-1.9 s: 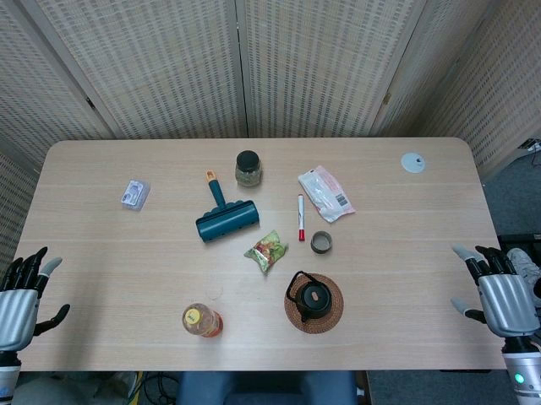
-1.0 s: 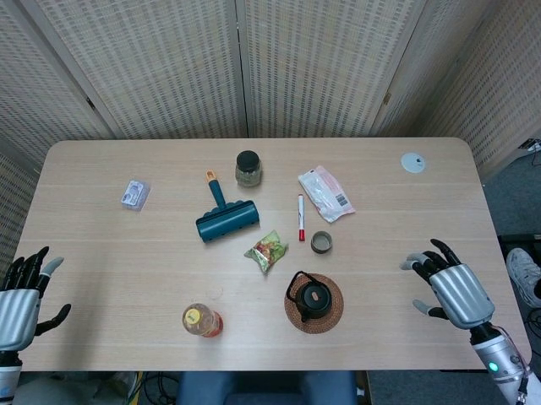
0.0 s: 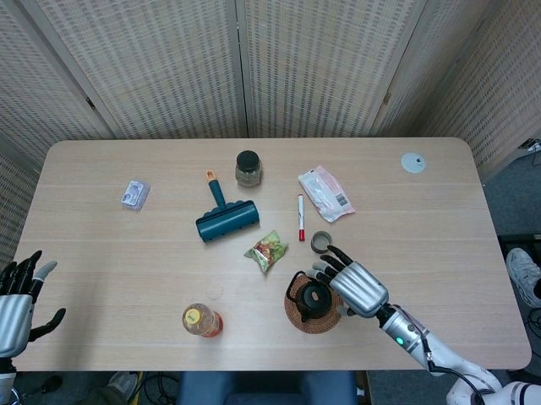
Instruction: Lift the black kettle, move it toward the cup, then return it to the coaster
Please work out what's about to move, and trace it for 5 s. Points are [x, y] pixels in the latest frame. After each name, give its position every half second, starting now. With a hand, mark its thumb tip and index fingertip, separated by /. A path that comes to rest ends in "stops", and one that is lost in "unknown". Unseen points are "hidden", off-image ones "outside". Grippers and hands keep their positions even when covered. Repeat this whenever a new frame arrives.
right robot hand: [338, 310]/[308, 273] [313, 308]/[281, 273] [292, 305]/[262, 273] [288, 305]/[259, 273] [286, 307]/[257, 274] [288, 308]/[259, 275] [290, 309]/[261, 276] [294, 311]/[265, 278] [313, 318]/[283, 283] [324, 321]/[293, 285] [338, 318]/[301, 279]

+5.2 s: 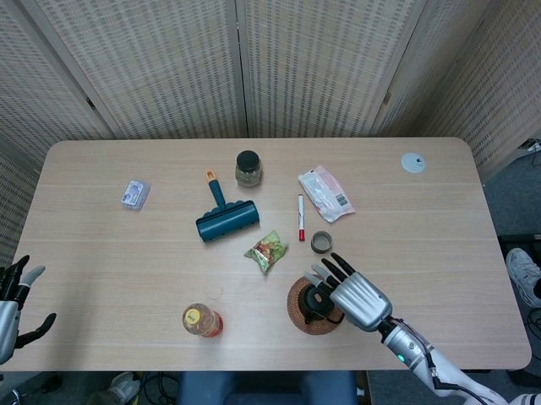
black kettle: [317, 302] [316, 302] [314, 301] [302, 292] [292, 284] stops
round woven coaster: [315, 305] [315, 304] [314, 304] [301, 295] [292, 288] stops
left robot hand: [54, 315]/[44, 267] [56, 316]/[46, 269] [54, 317]/[43, 270] [50, 318]/[39, 271] [44, 320]/[32, 273] [47, 320]/[36, 272] [45, 321]/[34, 273] [43, 323]/[31, 275] [41, 324]/[28, 277] stops
right robot hand: [345, 316]/[305, 274] [343, 314]/[309, 278] [331, 316]/[298, 280] [309, 309]/[281, 275] [299, 302]/[270, 268] [317, 315]/[291, 286] [320, 320]/[294, 291] [321, 321]/[296, 292] [322, 322]/[297, 292] [322, 323]/[297, 294] [323, 324]/[299, 297]

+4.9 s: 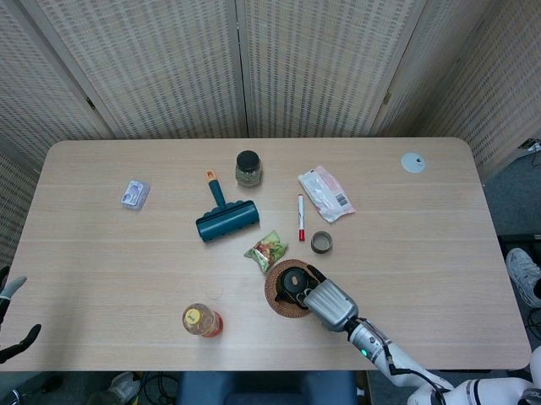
black kettle: [293, 285] [296, 288] [298, 289] [299, 290] [301, 292] [302, 293] [301, 294] [301, 294] [306, 293] [308, 292] [311, 287]
round woven coaster: [292, 289] [295, 291] [297, 292] [299, 294] [300, 295] [301, 297] [300, 297] [301, 298] [305, 297] stops
right robot hand: [323, 324]/[298, 296] [324, 326]/[301, 300] [318, 329]/[303, 301] [316, 332]/[305, 304] [320, 334]/[307, 306] [324, 331]/[310, 306] [322, 327]/[304, 296] [309, 326]/[300, 290] [300, 318]/[300, 289] [297, 309]/[301, 285] [296, 301]/[303, 279]

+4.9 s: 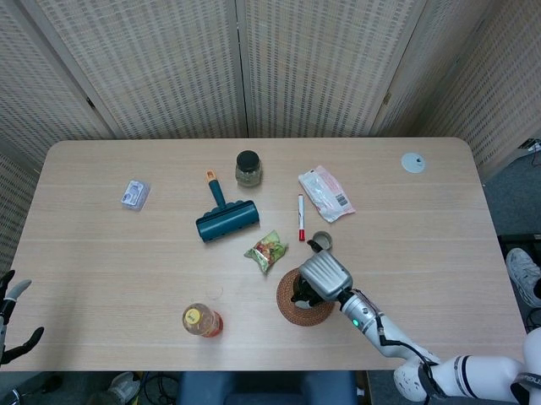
black kettle: [310, 288] [312, 283] [316, 278] [325, 273] [333, 267] [347, 249] [349, 232] [347, 225] [348, 221] [351, 219] [353, 217]
left robot hand: [42, 328]/[30, 281] [43, 328]/[31, 281] [45, 327]/[33, 280] [46, 327]/[35, 279] [47, 327]/[36, 280] [51, 327]/[41, 279] [51, 327]/[41, 280] [49, 329]/[38, 282] [46, 331]/[34, 284] stops
right robot hand: [297, 304]/[303, 280] [295, 290]/[304, 274] [300, 282]/[308, 268] [309, 274]/[312, 264] [315, 272]/[319, 260] [329, 251]/[333, 240] [330, 233]/[335, 222] [325, 228]/[329, 218] [323, 228]/[325, 217] stops

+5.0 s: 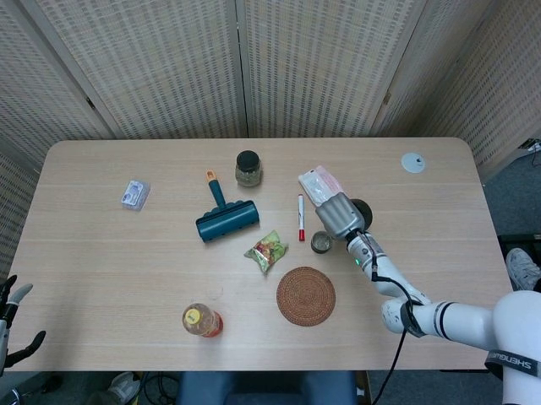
black kettle: [353, 217] [354, 217] [353, 220] [346, 227] [332, 247] [319, 276] [309, 284] [303, 289] [310, 287] [315, 289] [316, 290]
right robot hand: [324, 228]/[323, 216] [324, 228]/[324, 216] [325, 229]/[325, 218] [325, 229]/[330, 218] [316, 243]/[325, 228] [304, 278]/[311, 260] [299, 296]/[306, 275] [296, 305]/[303, 284] [304, 303]/[310, 283] [308, 306]/[313, 286] [311, 309]/[314, 289]

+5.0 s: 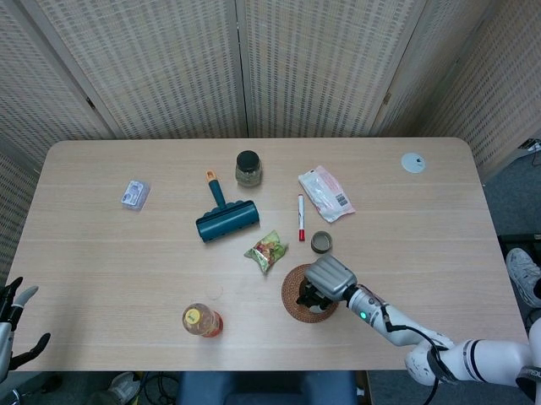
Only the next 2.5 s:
left robot hand: [48, 334]/[37, 288] [47, 335]/[35, 288] [48, 334]/[36, 287] [53, 330]/[42, 283] [60, 325]/[51, 278] [78, 319]/[71, 272]
right robot hand: [311, 309]/[314, 289] [311, 309]/[310, 288] [309, 309]/[298, 273] [312, 298]/[293, 259] [353, 280]/[330, 240] [411, 294]/[398, 250]

